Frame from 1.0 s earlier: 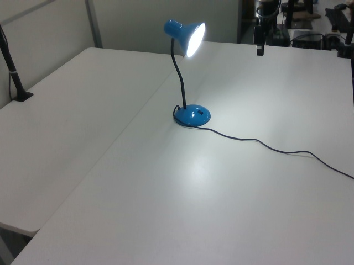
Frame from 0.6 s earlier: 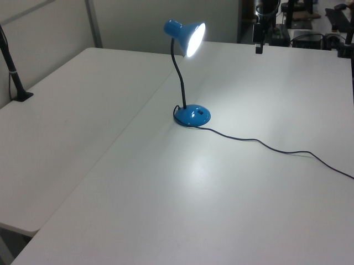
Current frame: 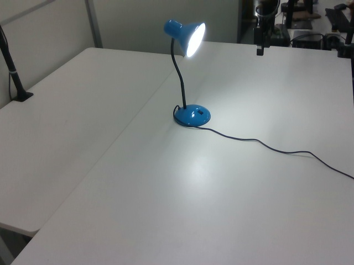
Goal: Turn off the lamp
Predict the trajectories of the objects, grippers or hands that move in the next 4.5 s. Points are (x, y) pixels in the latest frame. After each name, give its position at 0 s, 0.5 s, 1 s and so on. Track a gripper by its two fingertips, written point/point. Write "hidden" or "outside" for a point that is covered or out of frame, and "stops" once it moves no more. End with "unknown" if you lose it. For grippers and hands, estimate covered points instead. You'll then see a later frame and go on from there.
black robot gripper: (260, 55)/(267, 47) (247, 64)/(249, 61) (219, 90)/(220, 89) (205, 105)/(206, 104) (201, 114)/(202, 113) (201, 116)/(202, 114) (200, 112)/(201, 111) (203, 115)/(204, 113) (205, 116)/(206, 114) (244, 74)/(246, 72)

